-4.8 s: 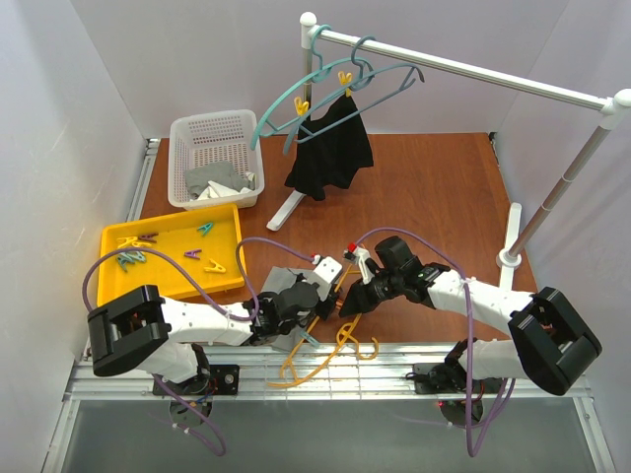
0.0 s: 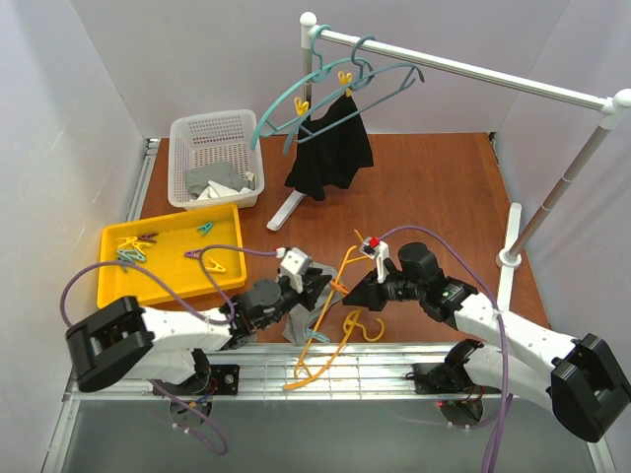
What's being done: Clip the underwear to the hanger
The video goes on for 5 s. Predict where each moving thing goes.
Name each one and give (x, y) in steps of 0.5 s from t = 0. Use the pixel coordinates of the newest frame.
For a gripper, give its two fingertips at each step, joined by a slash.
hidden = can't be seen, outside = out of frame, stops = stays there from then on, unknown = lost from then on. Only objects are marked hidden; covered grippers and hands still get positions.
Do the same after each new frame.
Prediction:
yellow-orange plastic hanger: (337, 320) (342, 321) (340, 321) (340, 322) (335, 324) (329, 327) stops
left gripper: (322, 269)/(332, 277) (336, 278)/(345, 290) (335, 283)/(342, 293) (334, 280)/(340, 289) (329, 272)/(333, 278) (325, 265)/(327, 268) (328, 263)/(329, 266) (331, 265)/(332, 268) (335, 269)/(336, 272) (339, 269)/(340, 272) (341, 271)/(342, 275)

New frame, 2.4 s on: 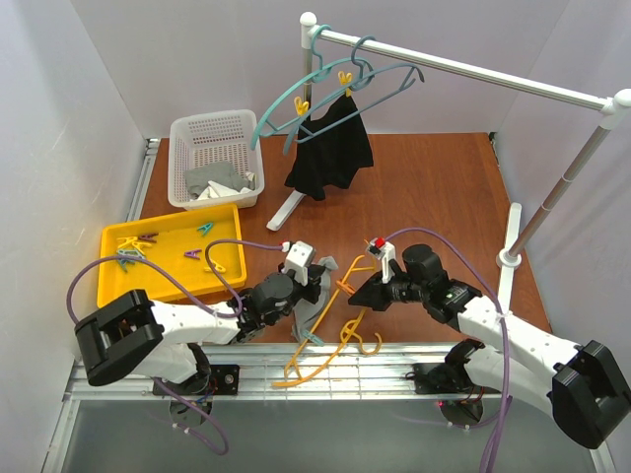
orange clothespin: (346, 287) (343, 290) (341, 291) (341, 291) (341, 291) (340, 292) (337, 293) (335, 295) stops
left gripper: (324, 265)/(326, 268) (327, 263)/(328, 266) (330, 264)/(331, 267) (334, 269)/(335, 272) (338, 268)/(339, 271) (341, 271)/(342, 274) (340, 274)/(341, 278) (328, 288)/(338, 293) (316, 314)/(340, 338) (319, 328)/(347, 358) (313, 339)/(340, 361)
right gripper: (348, 303)/(354, 293) (346, 305)/(352, 296) (344, 306)/(350, 297) (344, 306)/(350, 297) (344, 306)/(350, 297) (344, 307)/(351, 297) (342, 307)/(356, 297) (354, 288)/(370, 289) (367, 265)/(383, 271) (371, 263)/(397, 254) (371, 263)/(398, 252)

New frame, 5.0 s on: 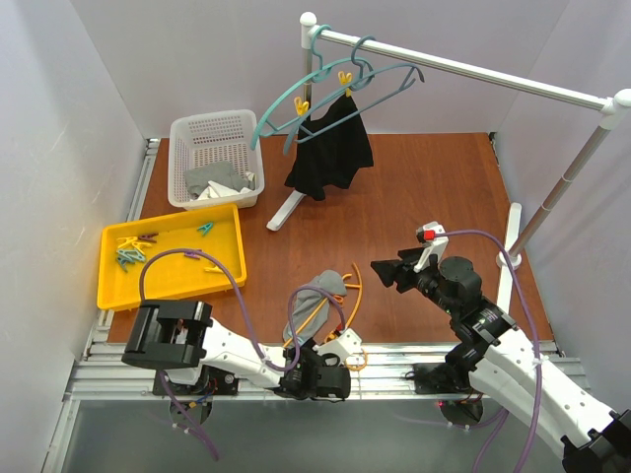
yellow-orange plastic hanger: (323, 337) (334, 275) (357, 210) (387, 176) (395, 190) (397, 189) (403, 176) (407, 162) (402, 156) (407, 132) (426, 115)
gray underwear: (314, 307) (318, 275) (340, 228) (372, 204) (381, 222) (386, 223) (392, 224) (397, 223) (387, 218) (389, 194) (399, 176)
orange clothespin: (335, 299) (330, 247) (344, 190) (385, 160) (392, 178) (394, 179) (397, 185) (401, 189) (397, 182) (401, 156) (417, 137)
left gripper: (313, 340)/(339, 361) (337, 288)/(348, 298) (366, 230)/(367, 234) (394, 198)/(394, 202) (397, 211)/(397, 215) (399, 210)/(399, 214) (389, 207)/(395, 216) (370, 202)/(383, 216) (333, 192)/(349, 205) (327, 189)/(344, 203) (326, 188)/(341, 201)
right gripper: (371, 263)/(398, 252) (383, 252)/(413, 242) (391, 246)/(422, 235) (384, 250)/(410, 233) (370, 251)/(390, 230) (361, 250)/(379, 230) (364, 239)/(375, 228) (367, 226)/(372, 222) (361, 215)/(366, 212) (363, 184)/(368, 181) (379, 161)/(384, 158)

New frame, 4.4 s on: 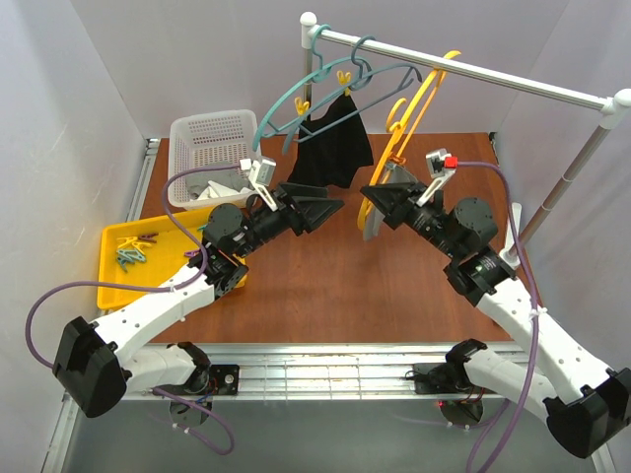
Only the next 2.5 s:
yellow-orange plastic hanger: (403, 135) (422, 119) (442, 102) (446, 111) (451, 119) (455, 125)
gray underwear: (387, 198) (397, 180) (407, 162) (413, 169) (419, 177) (424, 183)
orange clothespin: (397, 160) (414, 141) (430, 122) (434, 130) (438, 137) (442, 143)
teal clothespin: hidden hidden (425, 131) (430, 137) (435, 144) (439, 149)
left gripper: (327, 189)/(344, 203) (326, 188)/(342, 202) (324, 187)/(339, 200) (298, 187)/(319, 196) (271, 186)/(299, 192) (249, 185)/(283, 188)
right gripper: (360, 189)/(365, 186) (376, 166)/(381, 163) (392, 142)/(397, 139) (402, 162)/(418, 154) (412, 183)/(439, 168) (420, 199)/(456, 180)

